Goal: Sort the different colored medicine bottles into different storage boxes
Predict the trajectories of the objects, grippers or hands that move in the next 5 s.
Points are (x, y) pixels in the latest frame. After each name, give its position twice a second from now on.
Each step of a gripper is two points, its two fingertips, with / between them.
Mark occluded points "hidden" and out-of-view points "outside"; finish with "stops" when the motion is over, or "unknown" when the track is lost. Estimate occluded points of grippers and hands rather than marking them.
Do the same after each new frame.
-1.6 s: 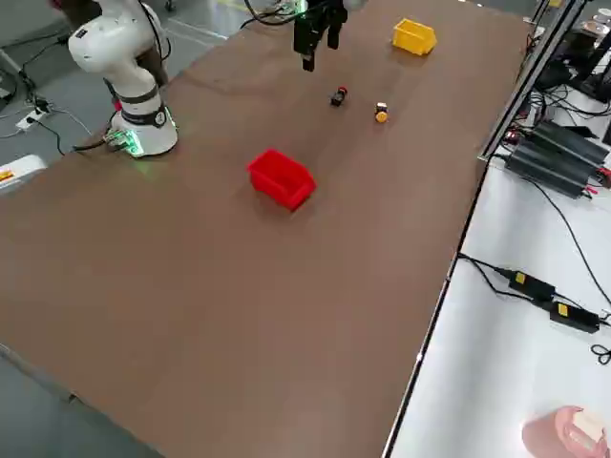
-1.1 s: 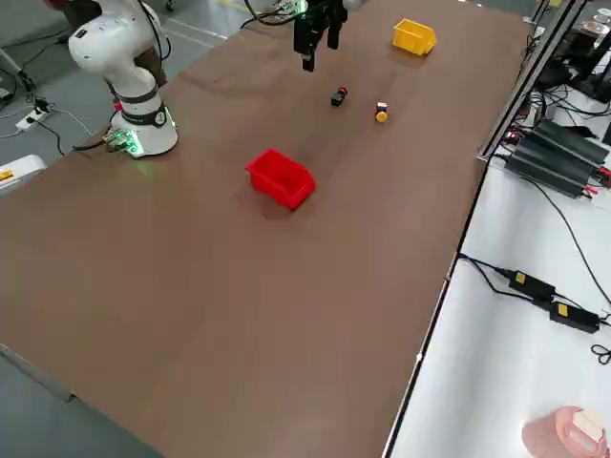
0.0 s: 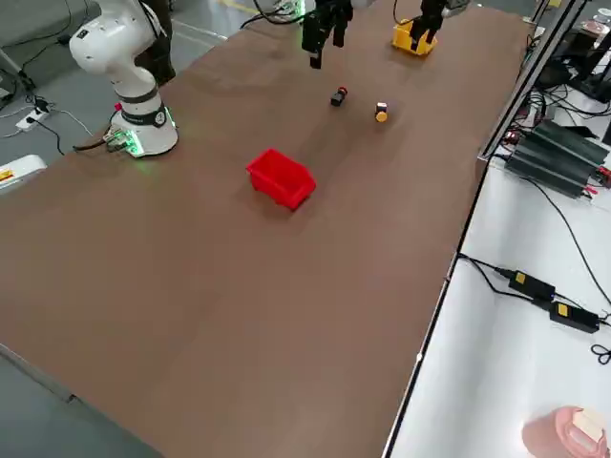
small bottle with yellow cap: (381, 113) (381, 113) (381, 113) (381, 113) (384, 112) (388, 104) (398, 84) (417, 47) hidden hidden hidden
left gripper: (316, 68)/(339, 46) (322, 67)/(348, 50) (327, 66)/(358, 54) (333, 65)/(368, 58) (331, 66)/(365, 60) (331, 61)/(364, 56) (332, 62)/(364, 58) (335, 72)/(365, 70) (332, 77)/(361, 77) (329, 81)/(355, 83) (327, 86)/(351, 88)
right gripper: (413, 50)/(429, 43) (401, 71)/(415, 64) (389, 92)/(402, 85) (377, 114)/(389, 106) (379, 114)/(386, 109) (383, 106)/(389, 101) (393, 86)/(399, 82) (412, 49)/(419, 45) (416, 37)/(423, 32) (415, 31)/(424, 25) (414, 27)/(424, 19)

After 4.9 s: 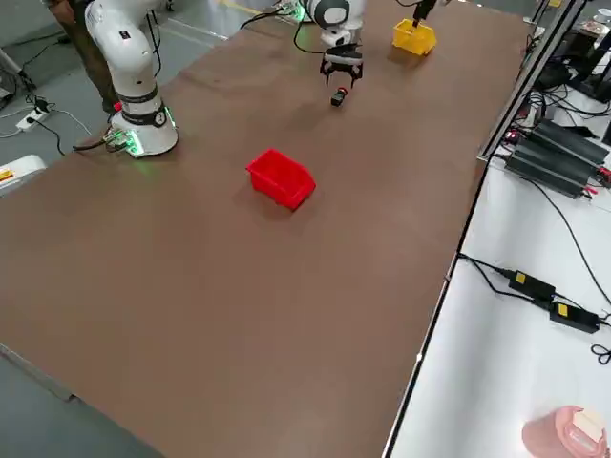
small dark bottle with red cap: (339, 96) (339, 97) (339, 98) (339, 98) (325, 94) (309, 108) (291, 134) (281, 157) (282, 175) (283, 182) (283, 182)
left gripper: (327, 85)/(351, 88) (328, 89)/(349, 91) (330, 93)/(347, 95) (332, 97)/(346, 98) (319, 93)/(331, 96) (303, 108)/(314, 109) (284, 135)/(295, 134) (273, 151)/(287, 148) (272, 152)/(293, 147) (287, 140)/(307, 130) (312, 119)/(325, 104)

